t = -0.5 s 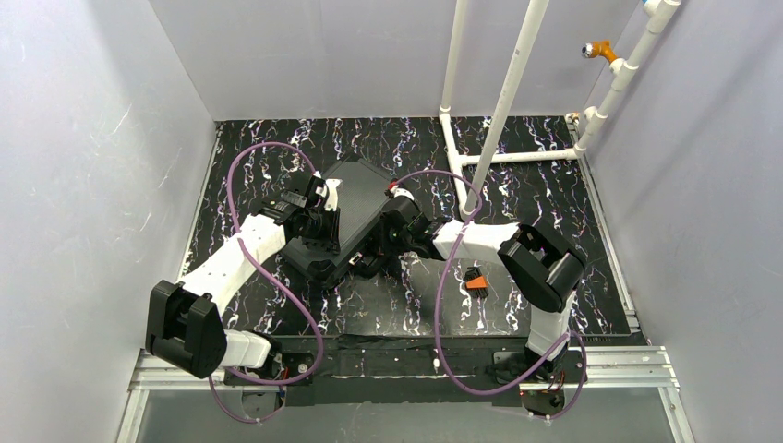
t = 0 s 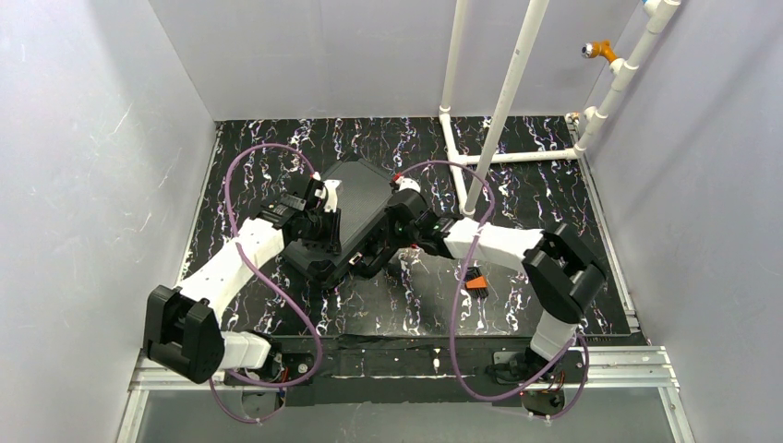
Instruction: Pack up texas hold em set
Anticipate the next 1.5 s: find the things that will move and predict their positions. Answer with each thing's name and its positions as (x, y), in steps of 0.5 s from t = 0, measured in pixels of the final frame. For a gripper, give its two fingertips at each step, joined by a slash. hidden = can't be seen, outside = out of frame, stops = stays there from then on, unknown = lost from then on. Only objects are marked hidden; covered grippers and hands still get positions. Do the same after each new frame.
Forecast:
robot's left gripper: (340, 252)/(343, 252) (323, 255)/(338, 260) (306, 237)/(337, 249) (291, 232)/(325, 246)
robot's right gripper: (382, 238)/(382, 238) (385, 220)/(387, 220) (375, 210)/(399, 201) (378, 206)/(407, 190)

